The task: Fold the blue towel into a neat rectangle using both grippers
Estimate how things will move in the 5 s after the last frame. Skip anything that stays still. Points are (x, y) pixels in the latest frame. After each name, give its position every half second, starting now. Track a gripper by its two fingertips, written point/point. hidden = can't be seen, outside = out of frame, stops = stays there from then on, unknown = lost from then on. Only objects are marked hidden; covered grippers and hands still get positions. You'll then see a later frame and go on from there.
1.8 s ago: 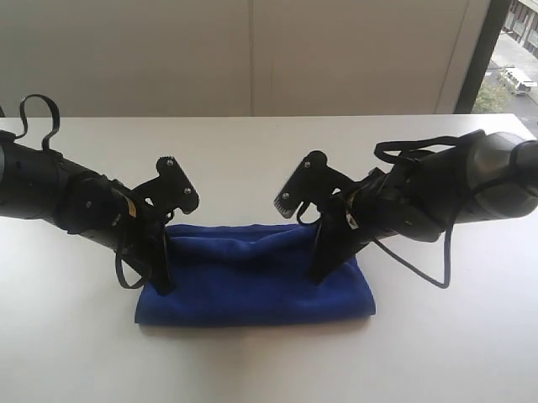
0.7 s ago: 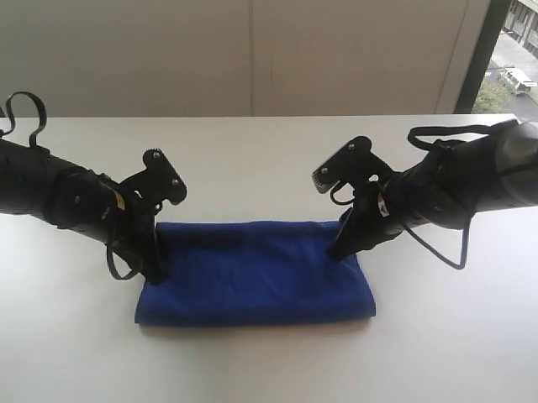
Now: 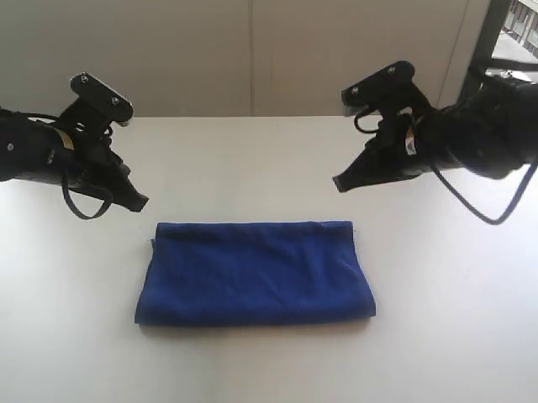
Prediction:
robot's left gripper: (124, 174)/(127, 175) (212, 207)/(214, 208) (201, 236)/(203, 237) (186, 241)/(188, 241) (174, 258)/(176, 258) (178, 298)/(180, 298) (168, 292)/(170, 293) outside outside outside outside
robot's right gripper: (367, 161)/(370, 159) (312, 204)/(312, 204) (322, 235)/(322, 235) (326, 235)/(327, 235) (331, 223)/(331, 223) (352, 296)/(352, 296) (358, 275)/(358, 275) outside outside outside outside

